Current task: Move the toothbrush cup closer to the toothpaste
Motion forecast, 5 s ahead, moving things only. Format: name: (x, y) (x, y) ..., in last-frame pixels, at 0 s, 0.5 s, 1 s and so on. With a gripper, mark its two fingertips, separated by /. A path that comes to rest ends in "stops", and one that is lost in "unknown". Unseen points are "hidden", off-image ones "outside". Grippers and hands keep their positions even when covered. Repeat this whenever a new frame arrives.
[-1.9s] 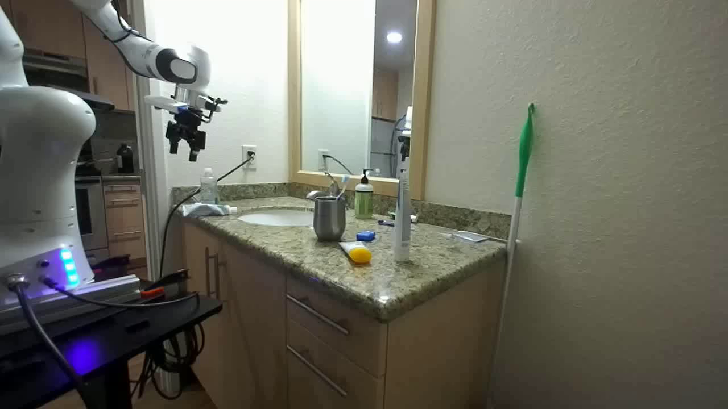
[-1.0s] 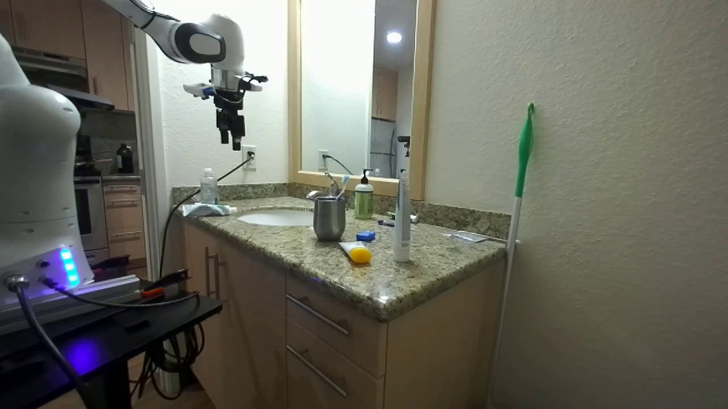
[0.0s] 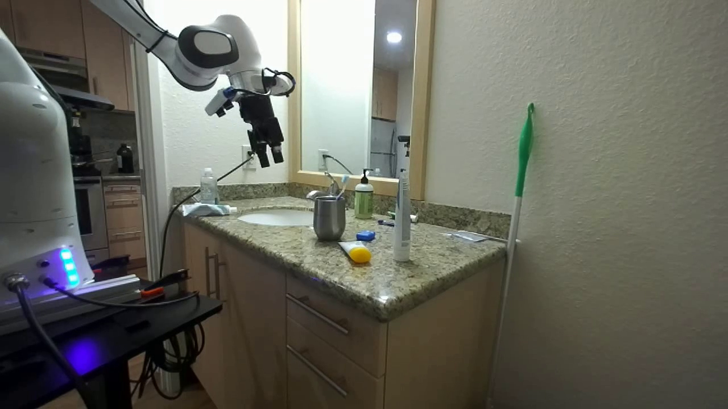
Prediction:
steel toothbrush cup: (330, 218) (330, 218) (330, 218) (330, 218) (330, 218) (330, 218) (330, 218) (330, 218) (331, 217) (328, 203) (296, 168)
gripper: (280, 162)/(267, 167) (282, 168)/(268, 173) (298, 158)/(280, 166) (317, 163)/(300, 169) (324, 169)/(308, 175) (332, 189)/(317, 190) (334, 202)/(320, 202) (332, 204)/(323, 204) (328, 205)/(327, 205) (327, 196)/(326, 196) (288, 157)/(287, 157)

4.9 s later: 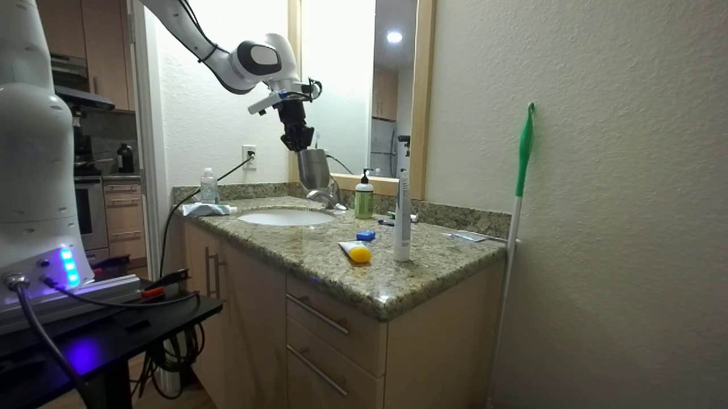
steel toothbrush cup: (313, 169) (250, 163) (239, 170) (232, 177) (227, 185) (232, 194) (227, 197) (221, 200) stops
gripper: (304, 163)/(303, 163) (240, 155)/(239, 156) (226, 156)/(225, 156) (221, 161)/(220, 161) (218, 176)/(216, 176) (221, 186)/(220, 186) (219, 192)/(218, 192) (213, 192)/(211, 192) stops

